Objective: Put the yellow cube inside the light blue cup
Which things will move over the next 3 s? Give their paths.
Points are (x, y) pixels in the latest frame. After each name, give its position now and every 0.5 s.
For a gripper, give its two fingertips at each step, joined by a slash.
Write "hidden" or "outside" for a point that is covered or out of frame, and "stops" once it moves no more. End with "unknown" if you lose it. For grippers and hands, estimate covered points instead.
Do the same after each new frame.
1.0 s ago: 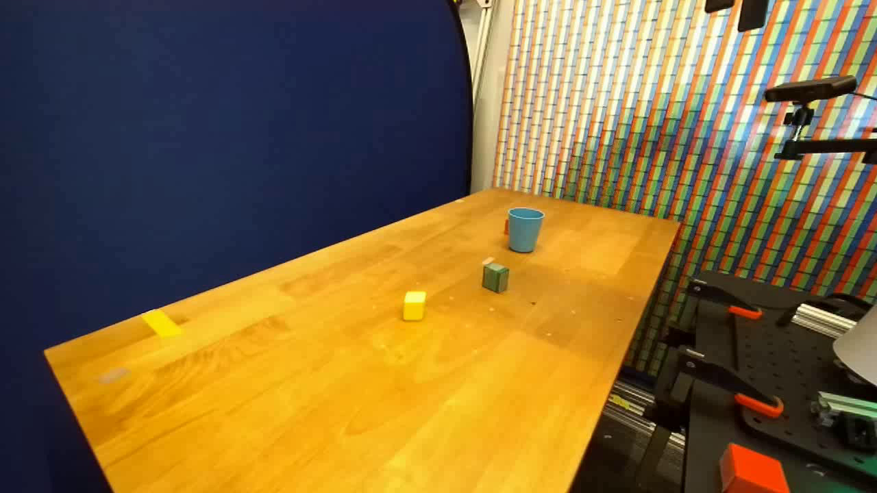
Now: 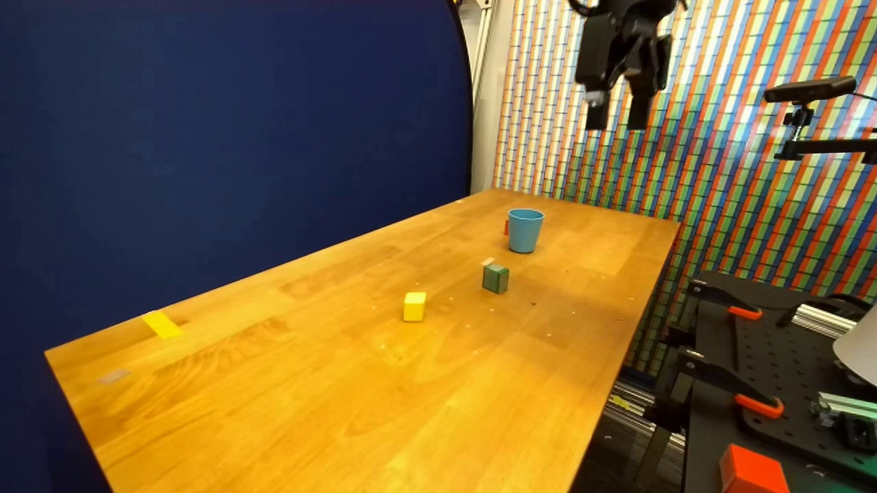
yellow cube: (414, 305) (414, 305) (414, 305) (414, 305) (419, 296) (445, 214) (491, 178)
gripper: (633, 131)/(596, 132) (545, 225)/(509, 235) (464, 278)/(425, 294) (427, 297)/(392, 315) (423, 292)/(406, 302) (448, 210)/(429, 217) (501, 165)/(482, 171)

